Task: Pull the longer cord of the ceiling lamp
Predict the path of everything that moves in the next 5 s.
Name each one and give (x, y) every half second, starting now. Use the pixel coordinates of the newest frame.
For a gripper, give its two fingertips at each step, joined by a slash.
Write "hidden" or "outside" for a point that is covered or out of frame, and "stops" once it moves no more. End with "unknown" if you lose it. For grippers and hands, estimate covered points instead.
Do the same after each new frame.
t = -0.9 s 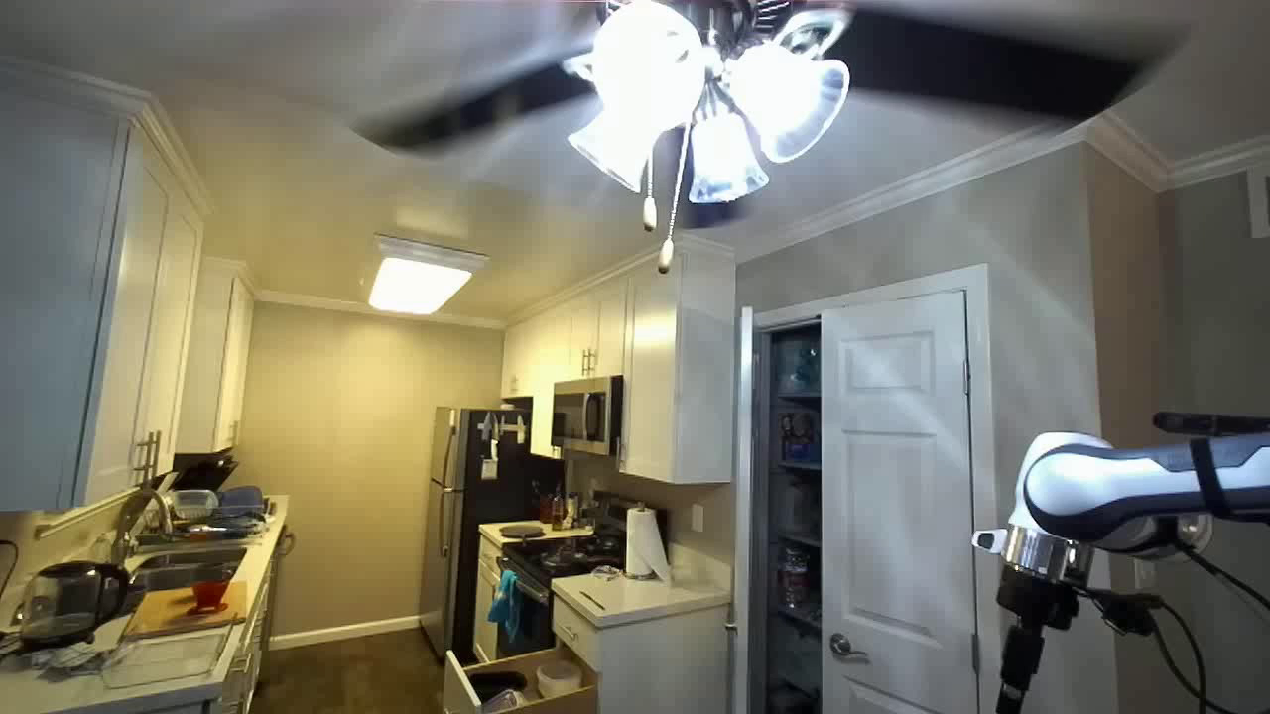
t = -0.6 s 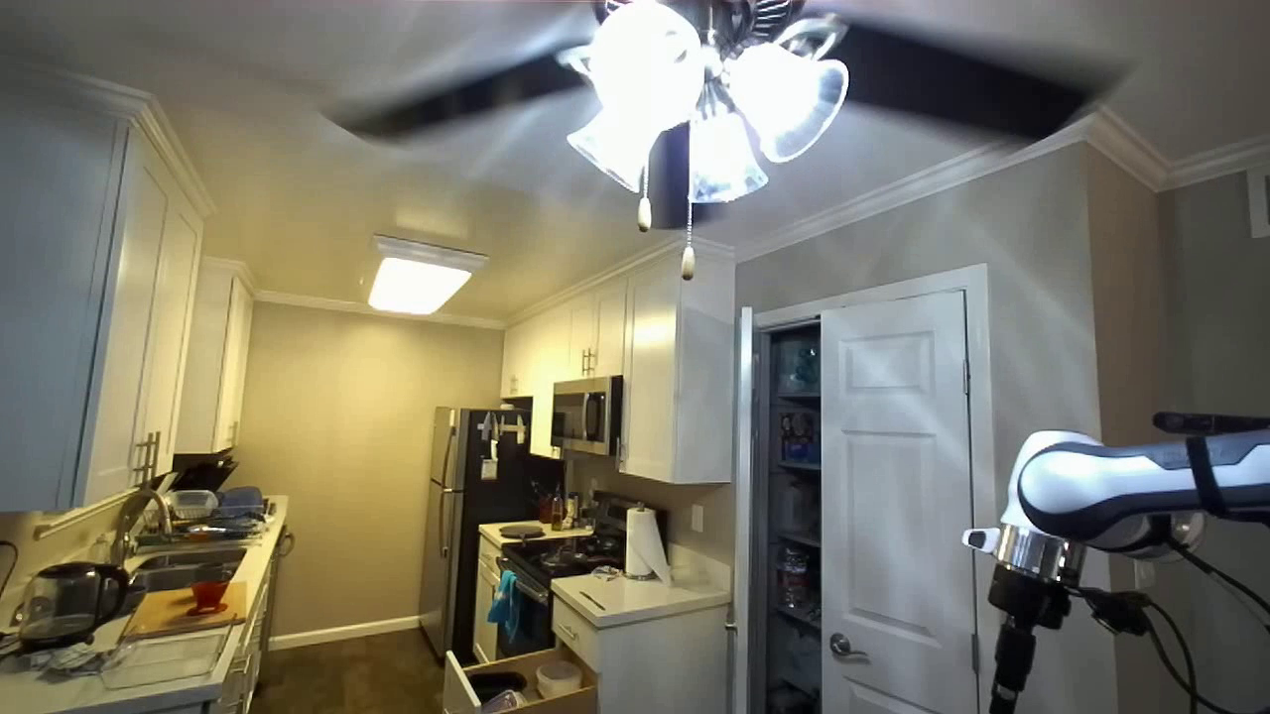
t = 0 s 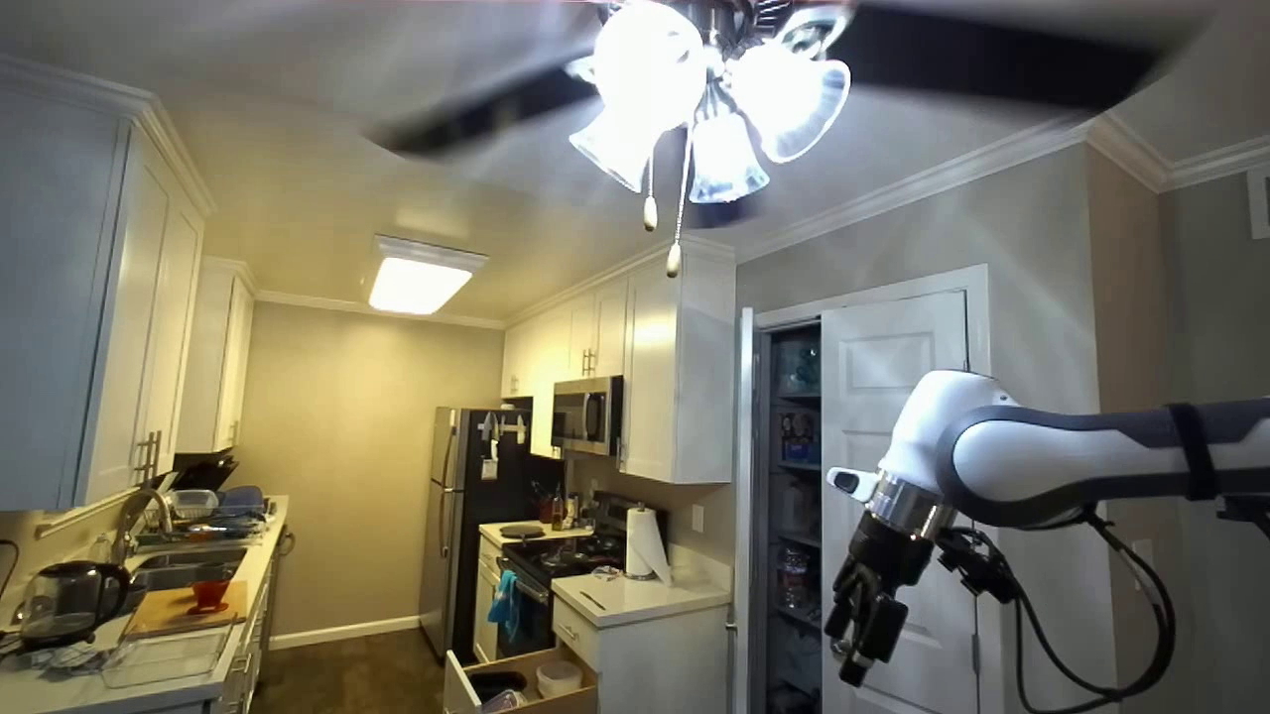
gripper: (836, 639)/(850, 681) (748, 538)/(746, 567) (695, 471)/(699, 493) (670, 380)/(688, 401) (666, 337)/(680, 354) (669, 346)/(679, 364) (673, 317)/(670, 332) (661, 257)/(650, 268) (647, 284)/(635, 305) (660, 281)/(646, 300) (671, 270)/(656, 287)

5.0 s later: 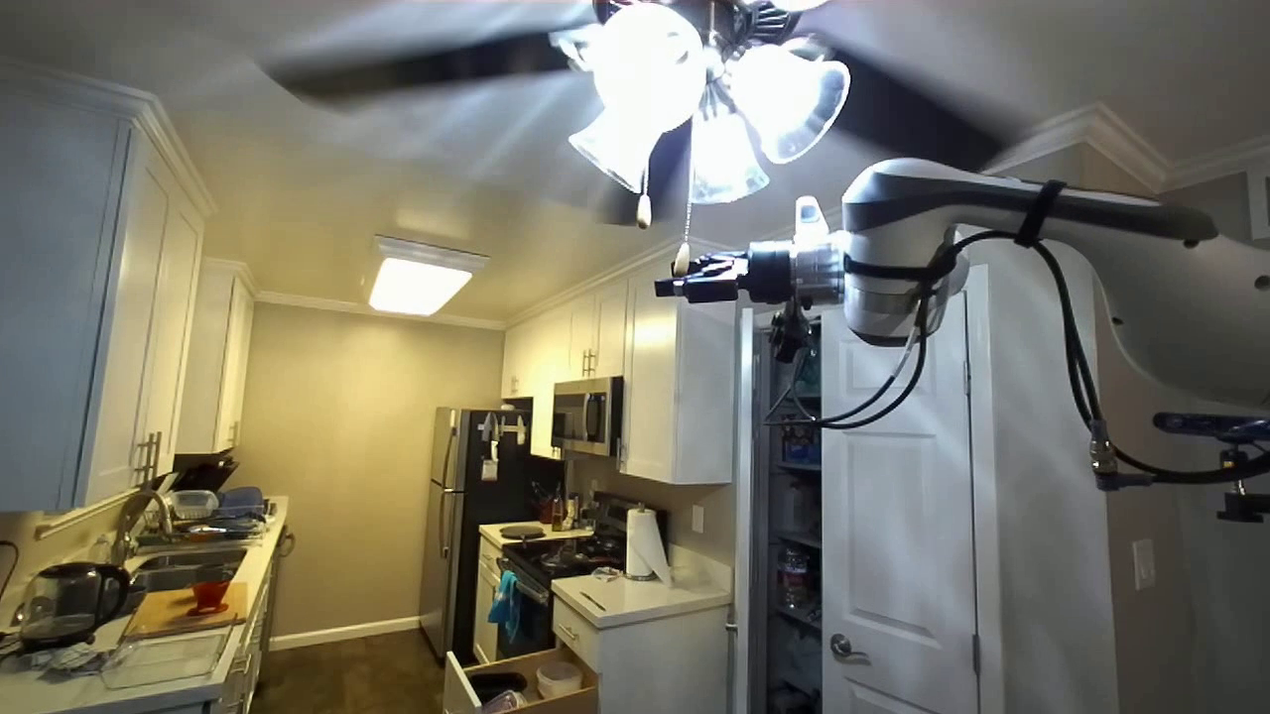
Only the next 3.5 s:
gripper: (671, 270)/(656, 287) (679, 283)/(666, 296) (685, 266)/(671, 275) (678, 266)/(668, 273) (671, 268)/(667, 270) (668, 273)/(667, 274) (671, 283)/(670, 283) (668, 303)/(662, 304)

